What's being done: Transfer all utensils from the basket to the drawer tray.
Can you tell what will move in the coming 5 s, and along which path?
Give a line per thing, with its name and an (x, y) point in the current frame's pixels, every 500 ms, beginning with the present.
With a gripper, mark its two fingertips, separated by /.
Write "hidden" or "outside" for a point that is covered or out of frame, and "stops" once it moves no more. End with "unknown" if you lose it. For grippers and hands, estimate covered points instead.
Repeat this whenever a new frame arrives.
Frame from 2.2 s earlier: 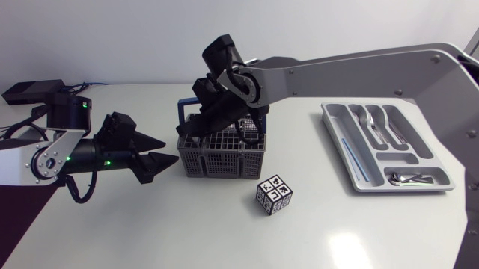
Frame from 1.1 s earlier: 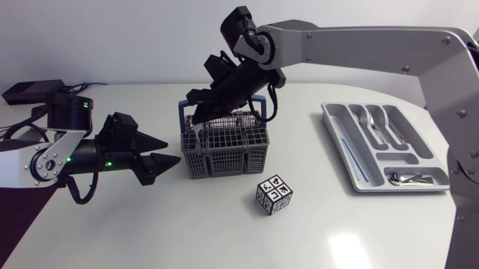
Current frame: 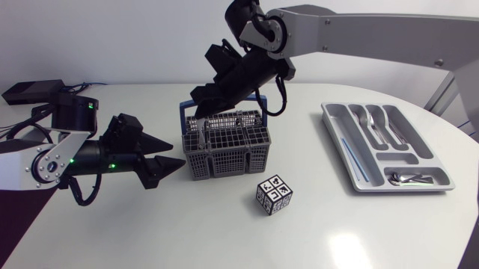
small metal spoon: (201, 126) (213, 124) (225, 123) (324, 145) (414, 159) (413, 174) (417, 179) stops
robot's left gripper: (174, 146)/(187, 163) (174, 146)/(187, 163) (172, 144)/(185, 162) (171, 144)/(185, 164) (167, 145)/(182, 165) (165, 146)/(181, 167) (163, 146)/(179, 166) (163, 147)/(180, 164) (164, 138)/(181, 150) (165, 135)/(182, 145) (161, 132)/(179, 142)
robot's right gripper: (197, 118)/(197, 118) (196, 111)/(196, 111) (221, 113)/(221, 113) (321, 140)/(321, 140) (407, 153)/(408, 153) (416, 167)/(417, 167) (395, 169)/(422, 160) (327, 148)/(354, 135) (286, 133)/(292, 129) (266, 140)/(267, 139) (264, 143)/(264, 143)

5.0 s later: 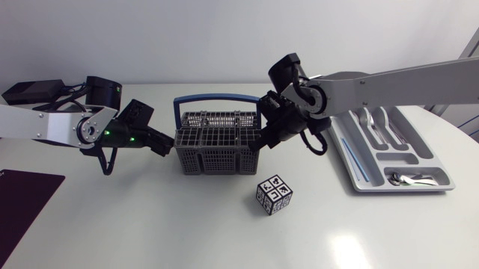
robot's left gripper: (161, 132)/(179, 142) (146, 124)/(165, 133) (116, 110)/(146, 124) (98, 114)/(132, 128) (82, 125)/(120, 140) (72, 141)/(112, 154) (64, 160)/(106, 166) (58, 163)/(100, 165) stops
robot's right gripper: (264, 143)/(264, 143) (281, 140)/(288, 135) (303, 130)/(332, 115) (348, 122)/(386, 108) (380, 131)/(427, 120) (385, 149)/(434, 142) (379, 164)/(423, 162) (376, 167)/(419, 166) stops

